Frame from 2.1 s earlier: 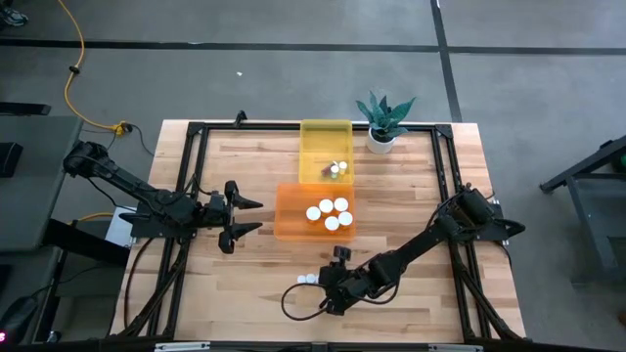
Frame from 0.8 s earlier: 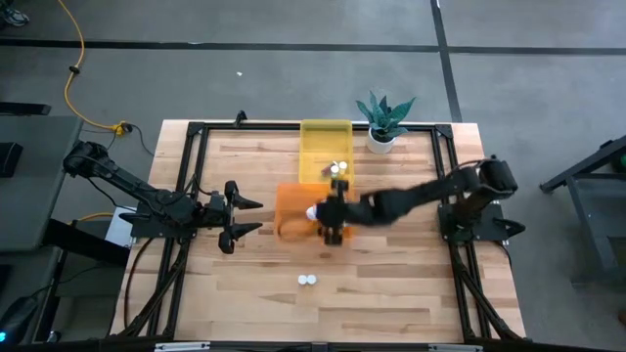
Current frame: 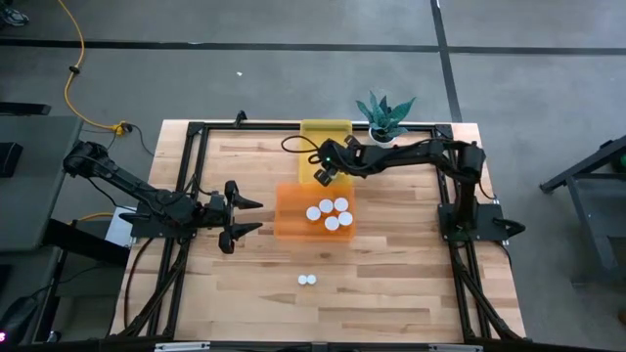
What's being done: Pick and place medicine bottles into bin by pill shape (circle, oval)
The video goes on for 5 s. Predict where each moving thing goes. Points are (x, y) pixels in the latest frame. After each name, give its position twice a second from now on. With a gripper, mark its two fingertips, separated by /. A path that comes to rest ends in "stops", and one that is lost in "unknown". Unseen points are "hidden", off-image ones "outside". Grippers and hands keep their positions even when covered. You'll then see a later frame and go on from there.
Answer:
robot's left gripper: (263, 206)/(263, 224) (263, 206)/(263, 223) (263, 206)/(263, 223) (263, 206)/(263, 223) (263, 205)/(263, 222) (263, 203)/(263, 220) (263, 203)/(263, 220) (267, 209)/(268, 226) (291, 259)/(286, 278) (297, 285)/(290, 304) (305, 270)/(301, 287)
robot's right gripper: (325, 161)/(329, 157) (330, 162)/(334, 158) (331, 162)/(335, 158) (331, 159)/(340, 149) (322, 223)/(325, 209) (332, 243)/(334, 227) stops

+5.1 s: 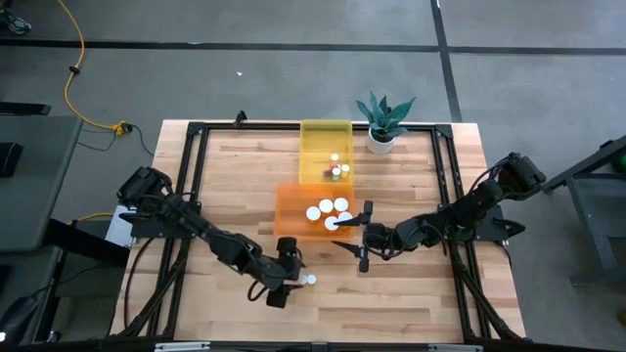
small white-capped bottle with orange pills: (302, 280) (302, 280) (303, 278) (303, 277) (303, 277) (303, 277) (303, 277) (302, 277) (295, 220) (297, 169) (310, 159)
robot's left gripper: (305, 269)/(302, 286) (305, 272)/(302, 289) (308, 268)/(305, 284) (306, 269)/(304, 281) (307, 268)/(305, 280) (306, 267)/(304, 284) (307, 269)/(304, 284) (306, 273)/(305, 280) (287, 231)/(287, 238) (298, 156)/(301, 162) (318, 153)/(321, 159)

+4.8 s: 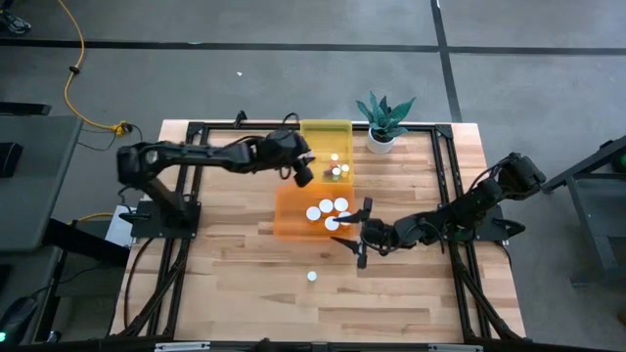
small white-capped bottle with orange pills: (307, 156) (314, 162) hidden hidden hidden hidden hidden (317, 174) stops
robot's left gripper: (310, 152)/(313, 157) (322, 156)/(325, 161) (319, 162)/(323, 167) (316, 165)/(320, 170) (316, 164)/(322, 173) (302, 137)/(310, 149) (277, 212)/(275, 228) (269, 220)/(267, 238) stops
robot's right gripper: (330, 236)/(332, 220) (330, 235)/(332, 220) (330, 236)/(332, 220) (330, 236)/(332, 220) (330, 235)/(332, 220) (330, 236)/(332, 220) (330, 237)/(332, 221) (330, 241)/(331, 225) (317, 269)/(317, 254) (311, 279)/(312, 264) (311, 283)/(312, 267)

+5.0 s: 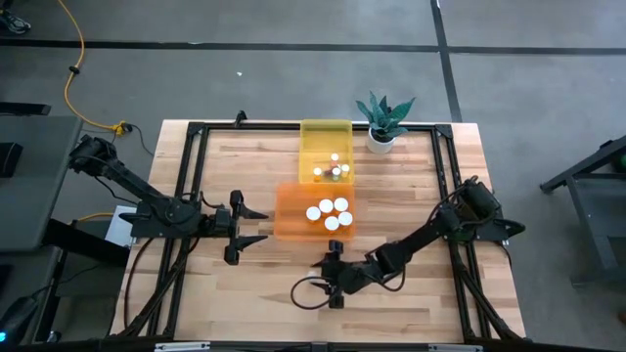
small white-capped bottle with pink pills: (335, 160) (335, 160) (335, 160) (335, 160) (335, 160) (335, 160) (323, 166) (309, 174) stops
small white-capped bottle with pale pills: (312, 277) (312, 277) (312, 277) (314, 277) (319, 266) (335, 177) (339, 155) (340, 152) (344, 158) hidden (344, 159)
robot's right gripper: (311, 283)/(312, 267) (311, 283)/(312, 268) (309, 282)/(309, 271) (310, 282)/(310, 274) (313, 271)/(313, 263) (327, 175)/(330, 170) (334, 149)/(339, 146) (335, 150)/(340, 147) (336, 153)/(343, 150) (334, 150)/(344, 144) (328, 206)/(332, 192)

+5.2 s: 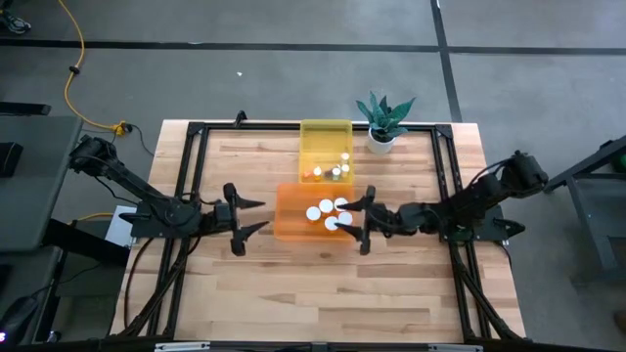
robot's left gripper: (266, 205)/(269, 222) (252, 174)/(254, 181) (246, 179)/(246, 179) (251, 186)/(251, 186) (246, 196)/(246, 196) stops
robot's right gripper: (334, 222)/(336, 207) (334, 225)/(336, 210) (334, 225)/(336, 210) (334, 226)/(336, 210) (334, 228)/(336, 212) (350, 222)/(351, 210) (386, 207)/(386, 206) (393, 196)/(393, 196) (395, 191)/(395, 191) (392, 197)/(392, 197) (392, 197)/(392, 197)

